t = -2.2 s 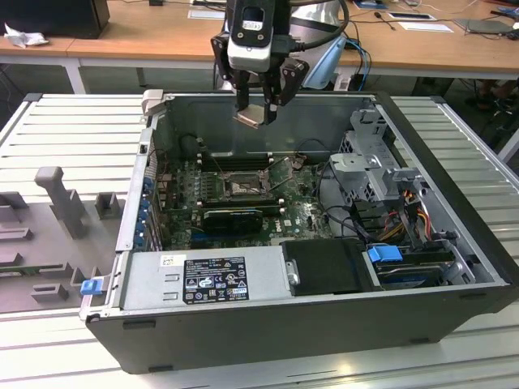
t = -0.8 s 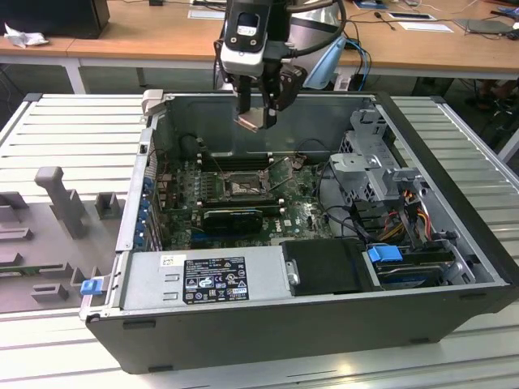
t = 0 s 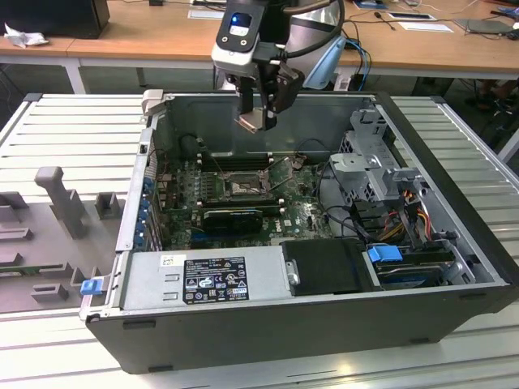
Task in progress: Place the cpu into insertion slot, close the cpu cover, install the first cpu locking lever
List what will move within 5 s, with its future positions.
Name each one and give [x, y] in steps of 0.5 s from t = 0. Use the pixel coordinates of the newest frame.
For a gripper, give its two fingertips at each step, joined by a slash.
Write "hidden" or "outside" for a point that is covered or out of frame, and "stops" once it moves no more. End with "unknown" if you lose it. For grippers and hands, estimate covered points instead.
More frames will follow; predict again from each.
square silver CPU chip: [255, 120] [255, 120] [256, 121] [256, 121] [256, 122] [256, 122] [257, 123] [258, 125] [259, 128] [259, 135] [258, 140]
gripper: [267, 129]/[248, 115] [267, 130]/[249, 115] [267, 130]/[250, 116] [267, 131]/[251, 116] [267, 131]/[251, 116] [267, 132]/[252, 117] [266, 133]/[253, 117] [265, 135]/[255, 118] [264, 138]/[256, 121] [263, 144]/[257, 127] [262, 149]/[258, 132]

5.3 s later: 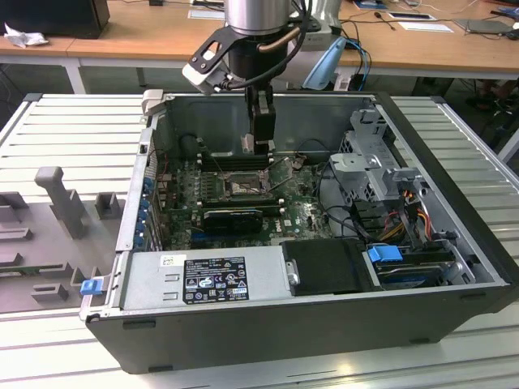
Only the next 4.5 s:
square silver CPU chip: [258, 143] [257, 149] [256, 152] [256, 156] [255, 160] [254, 164] [254, 167] [251, 170] [248, 173] [247, 176]
gripper: [261, 153]/[258, 136] [260, 159]/[257, 142] [259, 161]/[256, 144] [259, 165]/[256, 148] [258, 169]/[255, 152] [257, 174]/[254, 157] [256, 176]/[253, 159] [253, 180]/[250, 163] [250, 182]/[247, 166] [249, 185]/[247, 169]

